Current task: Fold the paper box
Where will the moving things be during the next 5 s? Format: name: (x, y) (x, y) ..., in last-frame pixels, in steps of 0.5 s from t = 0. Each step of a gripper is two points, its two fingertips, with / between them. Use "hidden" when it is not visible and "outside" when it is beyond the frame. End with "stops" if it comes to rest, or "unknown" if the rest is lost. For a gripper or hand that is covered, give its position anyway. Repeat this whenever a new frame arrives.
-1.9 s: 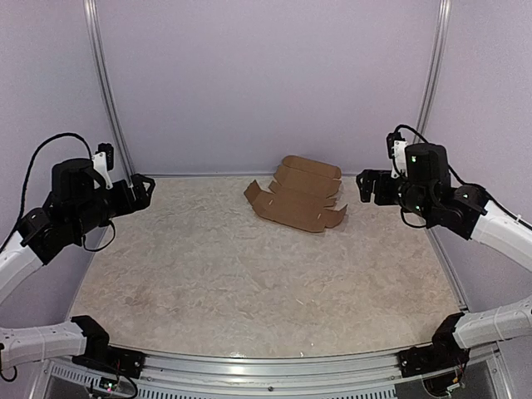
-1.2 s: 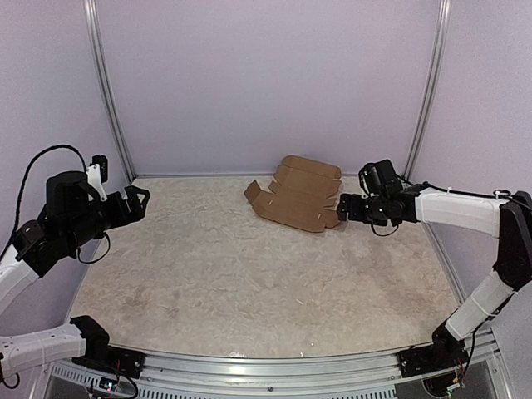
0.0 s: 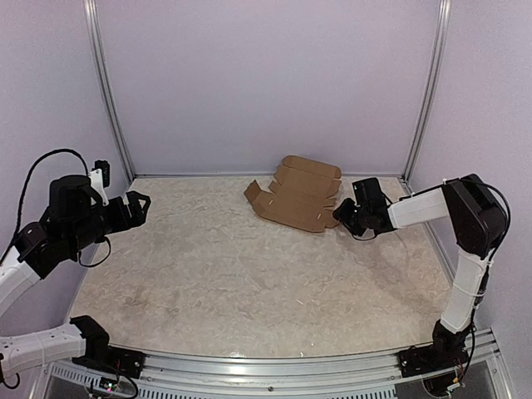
brown cardboard box blank: (298, 197) (297, 196) (281, 213) (267, 242) (257, 275) (258, 287) (267, 291) stops
robot's left gripper: (119, 208)/(149, 199) (121, 211)/(151, 203) (112, 204)/(143, 195) (109, 198)/(139, 188) (108, 197)/(137, 187) (100, 200)/(128, 190) (99, 201)/(127, 191) (106, 205)/(135, 197) (116, 201)/(146, 194) (123, 204)/(153, 197) (125, 203)/(154, 197)
robot's right gripper: (335, 212)/(345, 221) (339, 217)/(339, 217) (334, 217)/(334, 218) (321, 227)/(321, 227) (301, 239)/(301, 239) (292, 237)/(292, 237) (296, 243)/(295, 231) (311, 227)/(328, 199) (334, 246)/(360, 239) (331, 272)/(347, 274) (331, 291)/(342, 295)

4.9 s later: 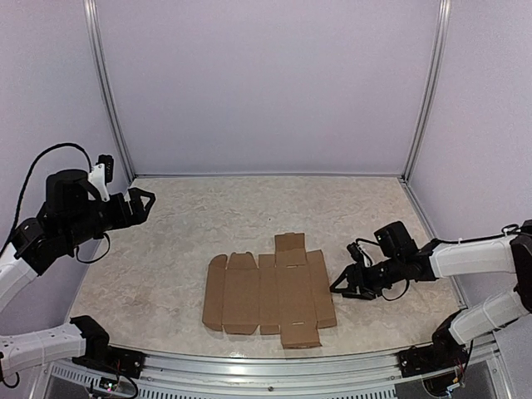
brown cardboard box blank: (269, 293) (269, 293) (269, 293) (268, 283) (262, 267) (275, 278) (275, 282) (275, 283) (271, 280) (267, 278) (264, 277)
robot's left gripper: (125, 203)/(154, 197) (125, 204)/(154, 197) (125, 204)/(155, 197) (126, 203)/(155, 197) (126, 203)/(156, 197) (143, 206)/(173, 204) (174, 201)/(200, 198) (212, 199)/(213, 199) (228, 220)/(229, 220) (239, 232)/(240, 232) (247, 232)/(248, 232)
robot's right gripper: (331, 289)/(343, 294) (326, 295)/(334, 300) (323, 296)/(326, 298) (322, 281)/(322, 281) (313, 253)/(313, 253) (313, 245)/(313, 245) (295, 237)/(295, 237) (292, 241)/(292, 241) stops

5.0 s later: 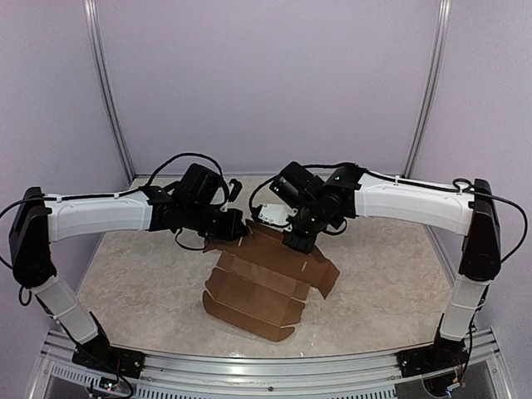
brown cardboard box blank: (264, 278) (259, 275) (265, 275) (267, 272) (264, 261) (262, 254) (254, 247) (247, 242) (242, 241) stops
robot's left gripper: (246, 233)/(247, 233) (250, 228)/(250, 228) (226, 227)/(226, 227) (194, 240)/(194, 240) (204, 255)/(205, 255) (184, 219)/(184, 219) (169, 203)/(169, 202) (185, 198)/(185, 198) (194, 206)/(195, 206) (193, 205)/(193, 205) (195, 212)/(195, 212)
robot's right gripper: (290, 239)/(290, 239) (289, 239)/(289, 239) (293, 237)/(293, 237) (294, 235)/(294, 235) (293, 227)/(293, 227) (307, 223)/(307, 223) (311, 216)/(311, 216) (307, 217)/(307, 217) (305, 212)/(305, 212) stops

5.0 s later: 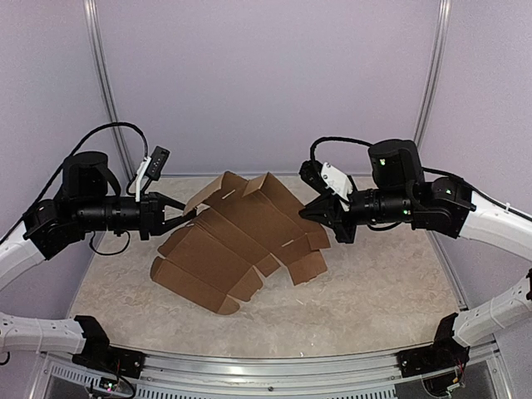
brown cardboard box blank: (239, 242) (238, 236) (238, 223) (241, 231) (243, 238) (248, 252) (259, 278) (266, 289) (271, 295) stops
robot's left gripper: (195, 212)/(195, 213) (203, 217)/(203, 218) (209, 210)/(210, 210) (207, 205)/(207, 205) (184, 206)/(184, 206) (173, 215)/(173, 215) (186, 236)/(186, 236) (187, 246)/(187, 246) (213, 255)/(214, 255) (222, 262)/(222, 262) (223, 270)/(223, 270)
robot's right gripper: (302, 213)/(302, 212) (300, 214)/(300, 214) (298, 217)/(298, 217) (301, 211)/(301, 211) (300, 212)/(300, 212) (285, 221)/(285, 221) (283, 236)/(283, 236) (286, 247)/(286, 247) (286, 252)/(286, 252) (284, 255)/(284, 255) (280, 254)/(280, 254)

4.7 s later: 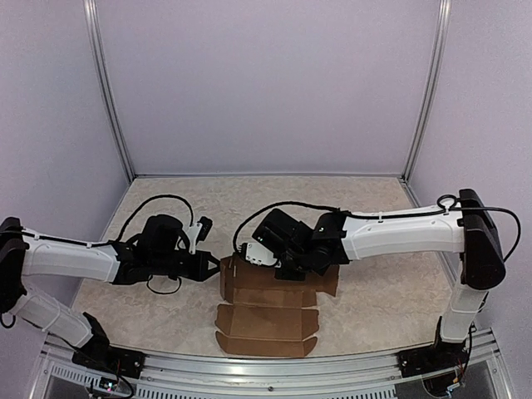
brown cardboard box blank: (271, 299) (270, 296) (269, 292) (269, 292) (269, 294) (270, 295) (270, 295) (270, 295) (269, 294) (269, 288) (276, 284)
robot's left gripper: (223, 266)/(223, 266) (223, 269)/(223, 269) (220, 269)/(221, 269) (219, 270)/(220, 270) (219, 276)/(219, 277) (215, 276)/(228, 280) (217, 273)/(236, 280) (224, 269)/(242, 276) (238, 266)/(242, 268) (240, 261)/(241, 262) (255, 243)/(256, 244)
robot's right gripper: (282, 256)/(282, 256) (279, 252)/(279, 252) (278, 253)/(278, 253) (277, 255)/(277, 255) (277, 260)/(277, 260) (278, 261)/(278, 260) (280, 262)/(280, 262) (280, 262)/(280, 262) (281, 262)/(281, 262) (272, 258)/(274, 252) (268, 260)/(287, 230)

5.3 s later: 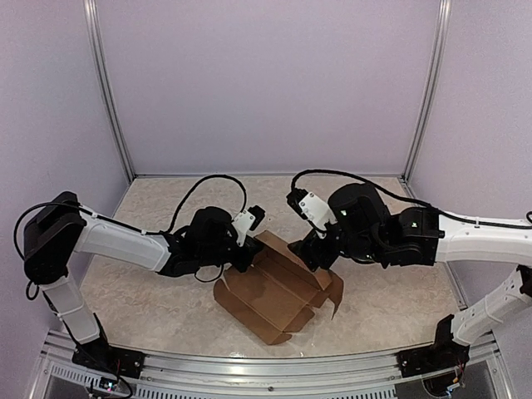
brown cardboard box blank: (278, 286) (278, 292) (279, 296) (281, 302) (283, 303) (284, 301) (285, 300) (285, 301) stops
robot's left gripper: (261, 246)/(262, 247) (268, 254)/(268, 255) (271, 256)/(272, 257) (274, 258)/(276, 262) (272, 262)/(276, 266) (275, 263)/(276, 264) (276, 264)/(277, 265) (274, 264)/(275, 265) (271, 260)/(276, 264) (273, 262)/(278, 266) (277, 263)/(278, 264)
robot's right gripper: (289, 247)/(312, 222) (293, 231)/(293, 231) (277, 238)/(277, 238) (269, 245)/(269, 244) (268, 248)/(268, 248) (268, 248)/(268, 248) (276, 239)/(276, 239) (279, 249)/(279, 249) (275, 252)/(275, 252) stops

